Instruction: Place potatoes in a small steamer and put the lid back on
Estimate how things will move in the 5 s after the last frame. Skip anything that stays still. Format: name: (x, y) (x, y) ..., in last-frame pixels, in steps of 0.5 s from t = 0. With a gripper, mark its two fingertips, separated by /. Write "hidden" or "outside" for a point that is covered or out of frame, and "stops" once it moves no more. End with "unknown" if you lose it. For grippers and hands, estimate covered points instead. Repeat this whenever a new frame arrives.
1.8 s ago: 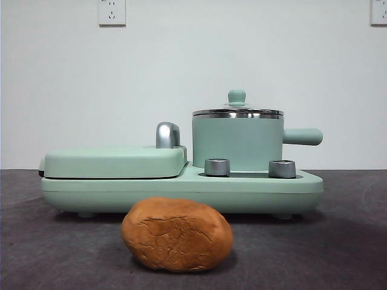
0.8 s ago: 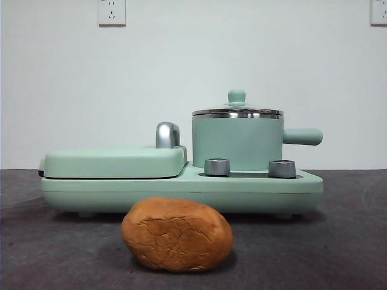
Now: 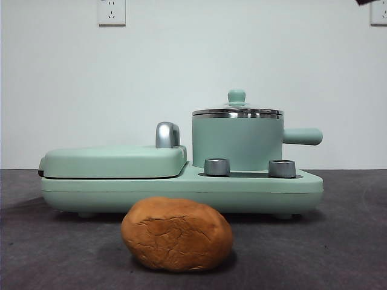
glass lid with green knob: (238, 106) (238, 106) (238, 106) (238, 106) (238, 106) (238, 106) (238, 106) (238, 106) (234, 105) (220, 63) hidden
left gripper: outside outside outside outside (221, 74)/(245, 65) (228, 98)/(251, 91) (238, 103)/(251, 100) (241, 103)/(251, 101) (240, 100)/(248, 98) (228, 53)/(235, 51) outside
right gripper: (359, 4)/(378, 0) (343, 13)/(365, 9) (342, 12)/(366, 8) (341, 11)/(366, 8) (340, 10)/(365, 6) (340, 9)/(365, 5) (340, 9)/(365, 5) (340, 9)/(365, 5) (340, 9)/(365, 5) (340, 9)/(365, 5) (335, 7)/(360, 5)

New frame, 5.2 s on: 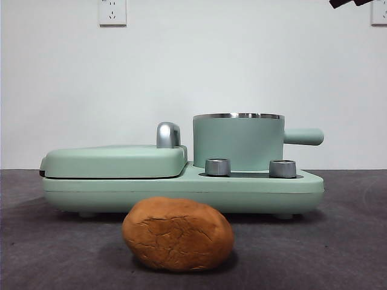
glass lid with green knob: hidden (80, 0) (62, 0) (50, 0) (48, 3) stops
brown potato: (177, 234) (177, 234) (177, 234) (177, 234) (178, 219) (198, 114) (227, 16) (232, 38) (231, 85) hidden hidden
right gripper: (332, 6)/(357, 4) (290, 9)/(309, 13) (226, 81)/(242, 78) (184, 176)/(202, 163) (178, 211)/(198, 196) (198, 112)/(220, 104) (222, 10)/(247, 9) (227, 33)/(251, 31) (225, 81)/(247, 78) (229, 128)/(247, 125) (230, 129)/(252, 127)

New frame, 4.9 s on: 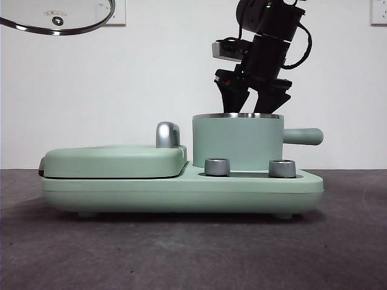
glass lid with green knob: (48, 4) (46, 4) (49, 2) (63, 3) (119, 12) (193, 37) (224, 75) (233, 96) (235, 104) (239, 105) (239, 105)
left gripper: outside outside outside outside outside (200, 25)/(209, 21) (230, 67)/(238, 64) (239, 89)/(247, 86) (241, 100)/(249, 97) (245, 100)/(253, 98) (245, 100)/(253, 98)

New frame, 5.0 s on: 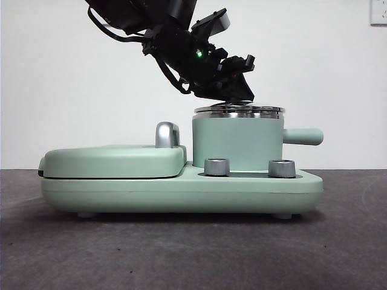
left gripper: (245, 100)/(253, 98) (245, 100)/(253, 98) (245, 100)/(253, 98) (245, 101)/(253, 99) (245, 101)/(253, 99) (245, 102)/(253, 100) (244, 103)/(253, 101) (235, 103)/(258, 104) (209, 78)/(241, 71) (145, 54)/(178, 38) (38, 64)/(77, 44)

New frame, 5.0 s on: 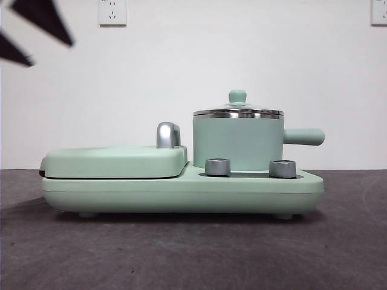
left gripper: (33, 65)/(73, 45) (6, 61)/(15, 40) outside outside outside outside outside outside outside outside outside

